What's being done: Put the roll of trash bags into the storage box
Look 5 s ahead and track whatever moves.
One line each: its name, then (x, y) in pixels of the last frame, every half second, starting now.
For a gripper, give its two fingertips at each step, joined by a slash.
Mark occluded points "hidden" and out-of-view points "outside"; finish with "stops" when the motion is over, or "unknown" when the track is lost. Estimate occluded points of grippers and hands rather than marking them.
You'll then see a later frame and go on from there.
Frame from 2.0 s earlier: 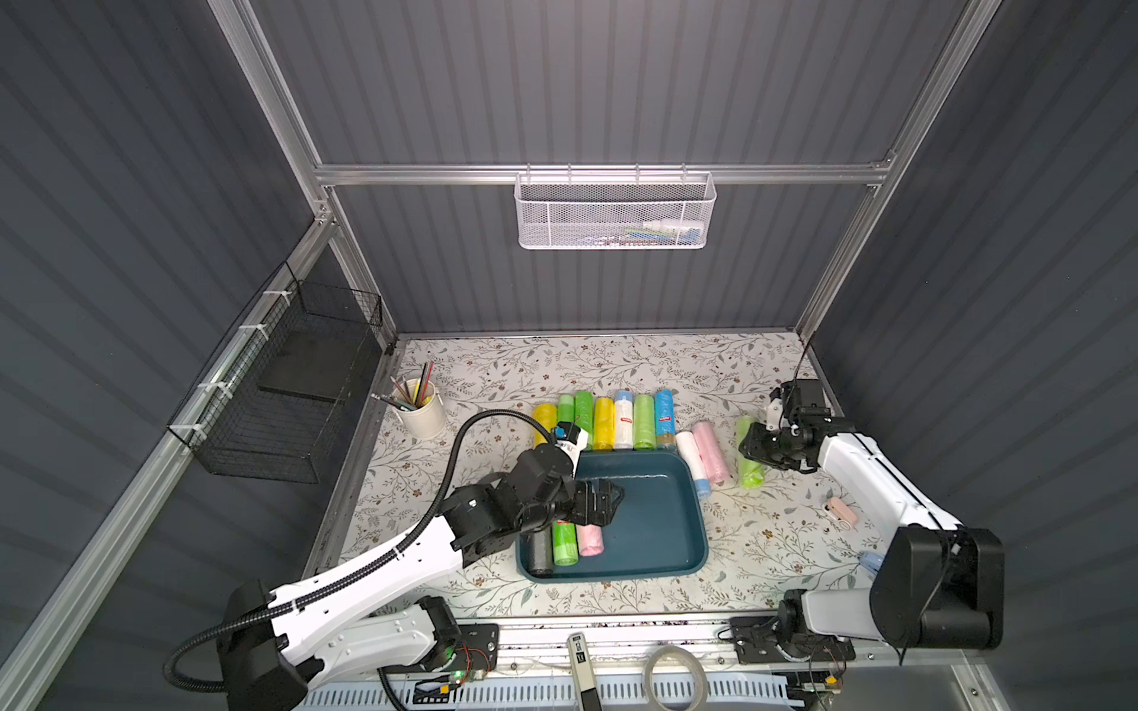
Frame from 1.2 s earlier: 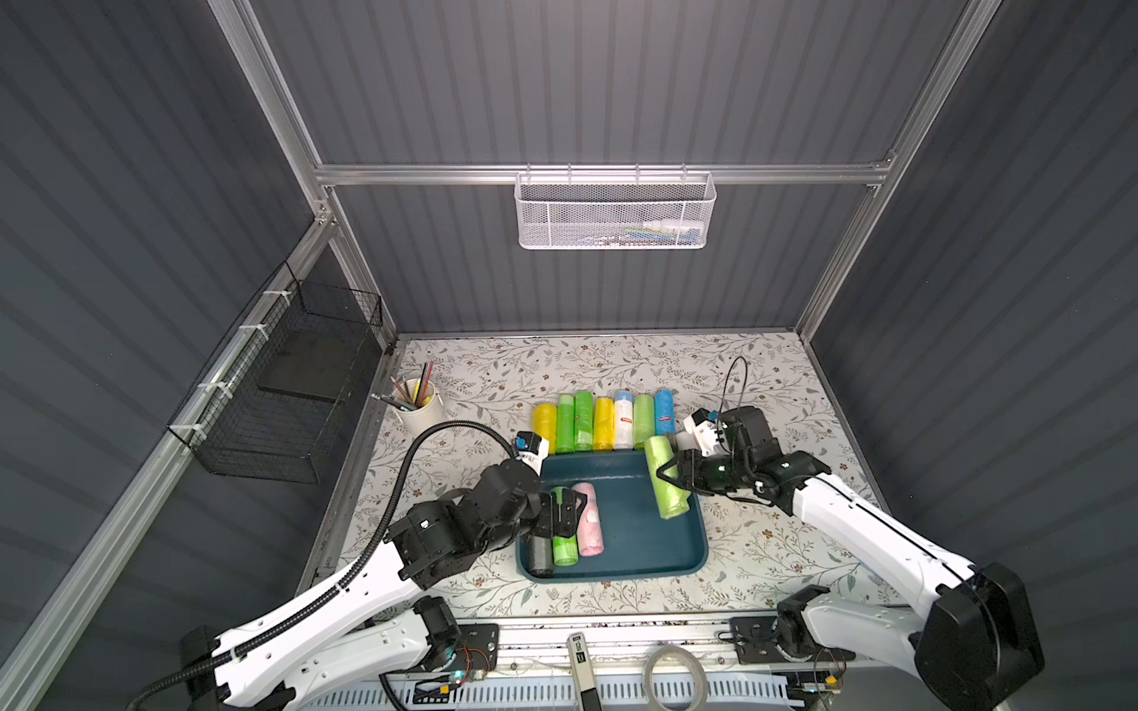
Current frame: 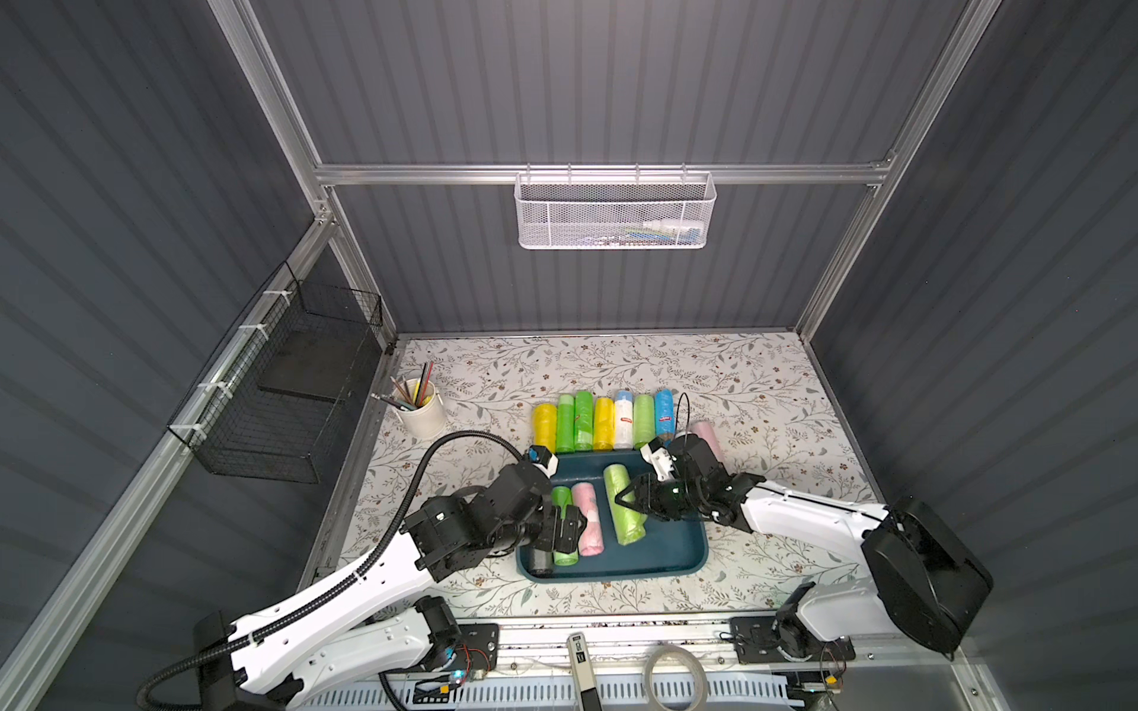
left gripper: (587, 515)/(574, 547) (591, 515)/(578, 547) (592, 515)/(580, 547) (592, 515)/(580, 547) (592, 515)/(580, 547) (594, 515)/(580, 547) (594, 515)/(580, 547) (592, 512)/(578, 545) (594, 508)/(577, 543) (609, 506)/(578, 539) (603, 512)/(570, 545)
right gripper: (615, 499)/(637, 501) (611, 502)/(631, 505) (608, 510)/(629, 514) (604, 508)/(626, 512) (601, 507)/(624, 510) (600, 505)/(626, 510) (603, 503)/(628, 507) (623, 475)/(645, 485) (649, 449)/(670, 463) (696, 433)/(712, 447) (702, 443)/(722, 450)

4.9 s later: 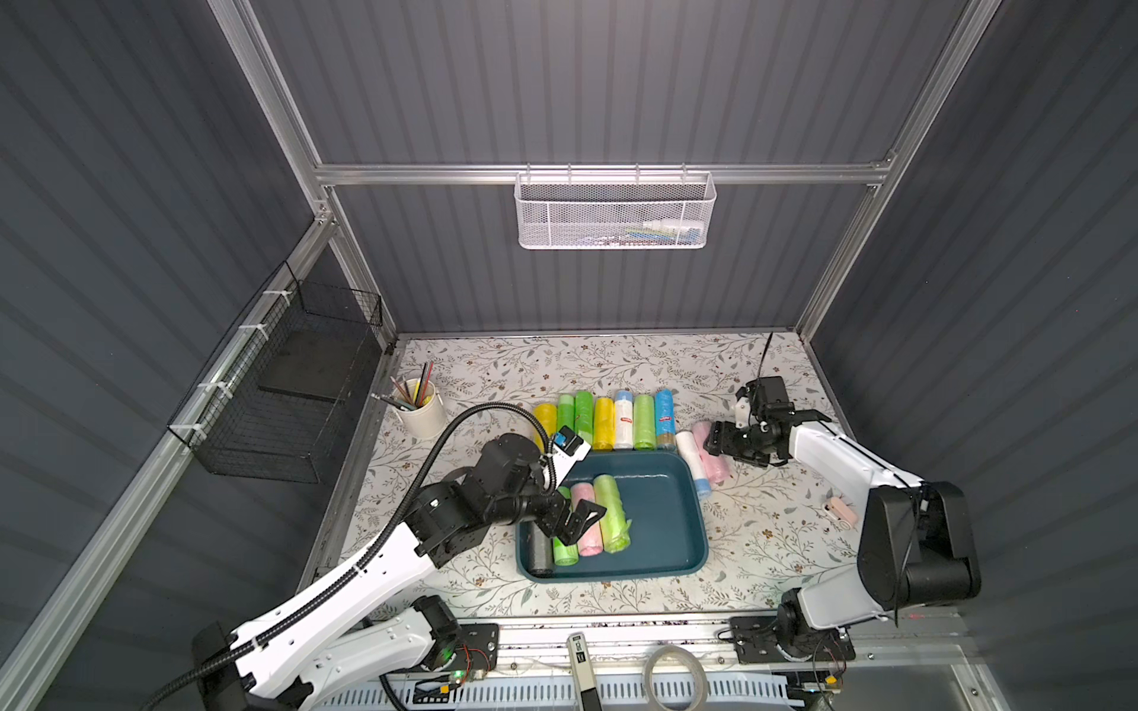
pink trash bag roll: (709, 451) (711, 451) (713, 451) (718, 449) (725, 439) (697, 449) (664, 487) (650, 502) (644, 507) stops
left gripper: (605, 510)/(573, 542) (595, 518)/(558, 555) (585, 524)/(546, 563) stops
right gripper: (704, 443)/(722, 451) (700, 443)/(723, 448) (702, 444)/(724, 448) (706, 442)/(727, 447) (713, 433)/(735, 439) (686, 445)/(707, 452) (652, 481)/(675, 487) (639, 495)/(662, 500) (632, 499)/(655, 503) stops

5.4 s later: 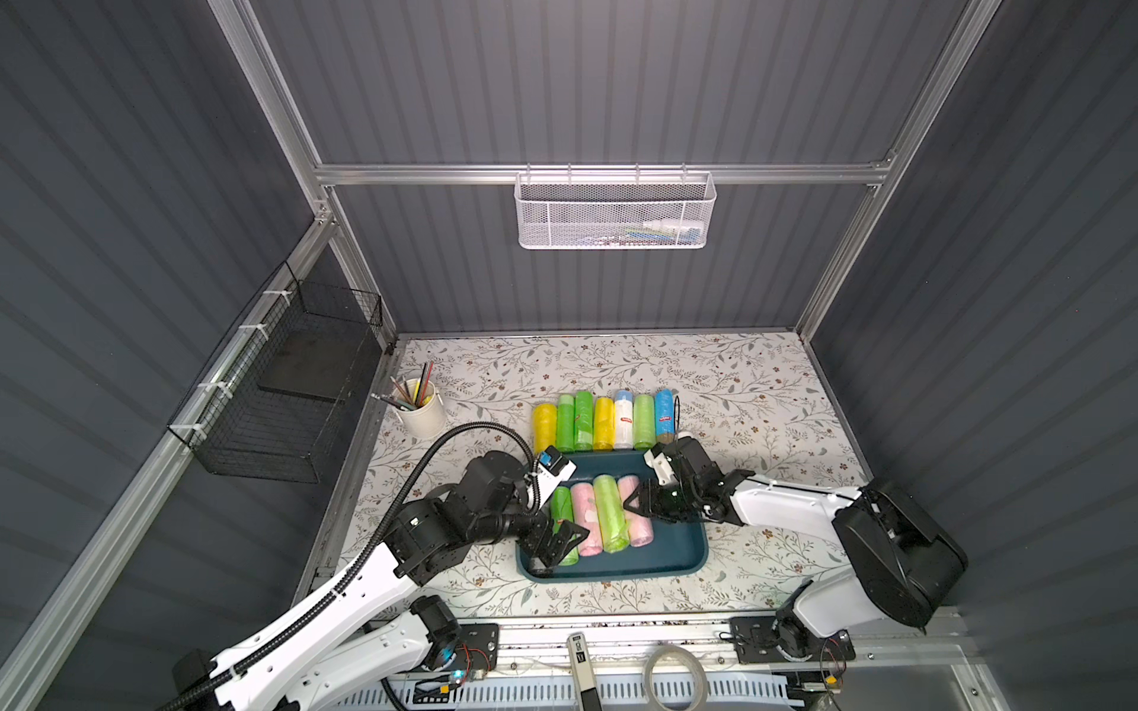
right gripper: (624, 505)/(645, 508) (623, 503)/(647, 508) (622, 501)/(647, 506) (621, 498)/(647, 502) (621, 485)/(647, 491) (640, 466)/(665, 475) (701, 453)/(718, 462) (688, 462)/(709, 466) stops

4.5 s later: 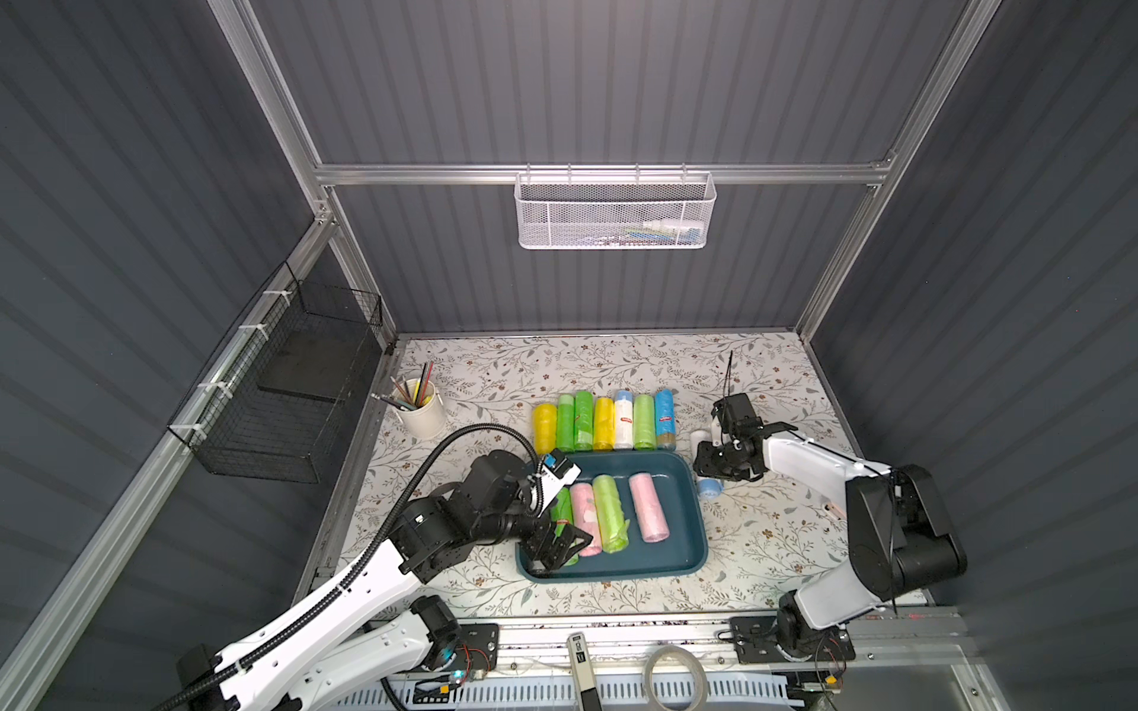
white trash bag roll with blue end: (706, 462) (701, 464) (696, 465) (687, 487) (680, 498) (673, 499) (669, 499) (664, 499) (659, 501) stops
right gripper: (693, 464)/(715, 467) (689, 466)/(711, 471) (685, 469)/(707, 474) (675, 491)/(697, 495) (668, 502)/(691, 504) (662, 503)/(686, 505) (659, 502)/(682, 503) (654, 501)/(677, 503) (648, 503)/(671, 504) stops

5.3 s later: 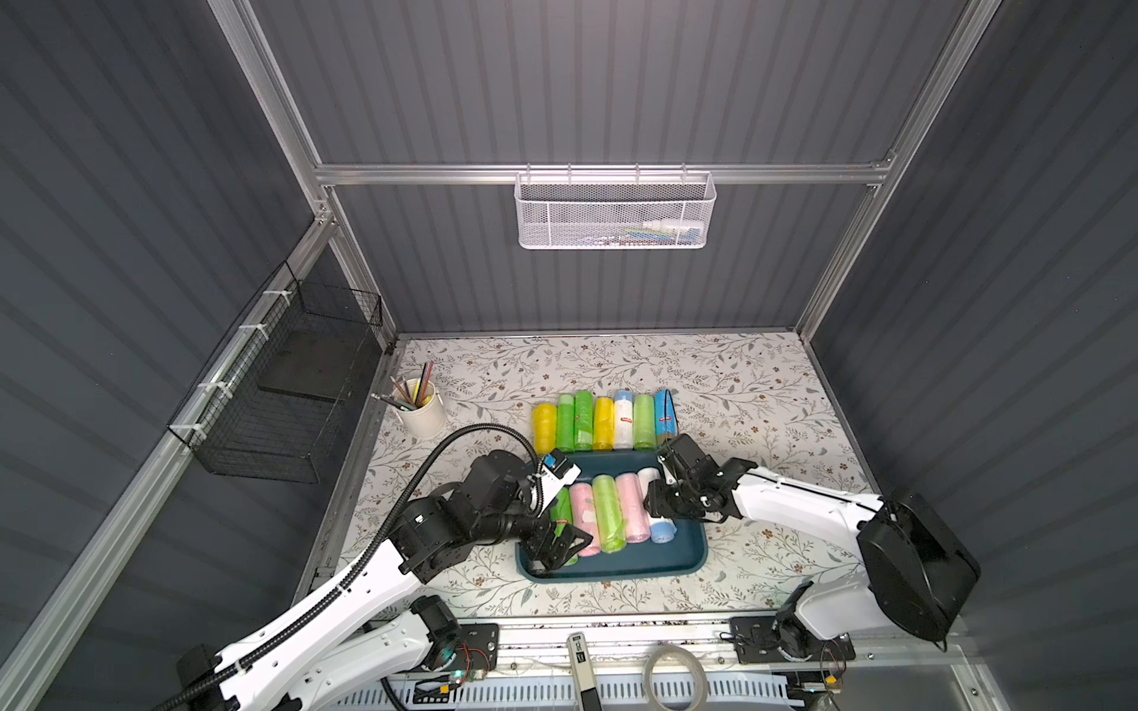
blue trash bag roll: (665, 418) (665, 418) (665, 418) (665, 418) (665, 418) (665, 418) (667, 417) (676, 416) (691, 421) (698, 432) (681, 464)
right gripper: (644, 503)/(670, 503) (644, 499)/(670, 499) (642, 491)/(669, 492) (656, 457)/(678, 460) (670, 423)/(687, 428) (665, 418)/(683, 421) (659, 418)/(679, 418) (667, 419)/(686, 419) (682, 424)/(701, 427) (689, 435)/(709, 440) (671, 467)/(692, 472)

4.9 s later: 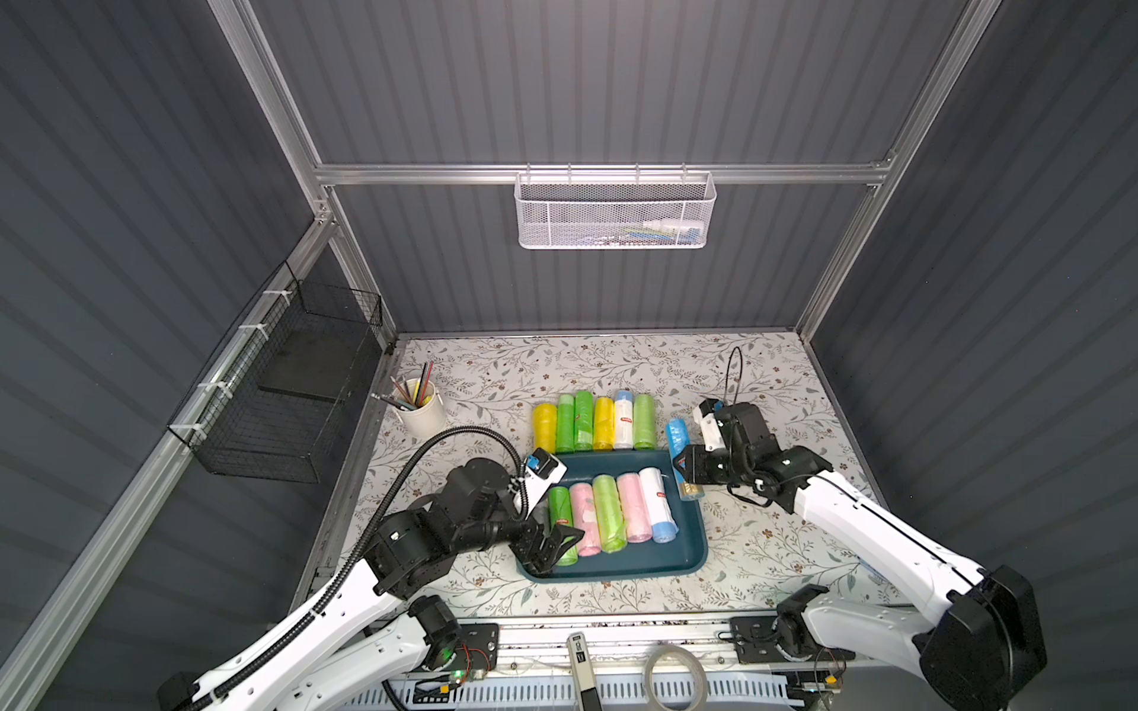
blue trash bag roll: (683, 459) (678, 482) (679, 496) (675, 498) (674, 498) (672, 498) (671, 498) (671, 499) stops
right gripper: (672, 462)/(693, 467) (667, 485)/(689, 488) (668, 498)/(689, 498) (665, 499)/(686, 499) (661, 499)/(684, 499) (659, 499)/(683, 499) (658, 499)/(683, 499) (657, 499)/(684, 499) (656, 498)/(684, 498) (658, 495)/(686, 495) (656, 487)/(683, 486)

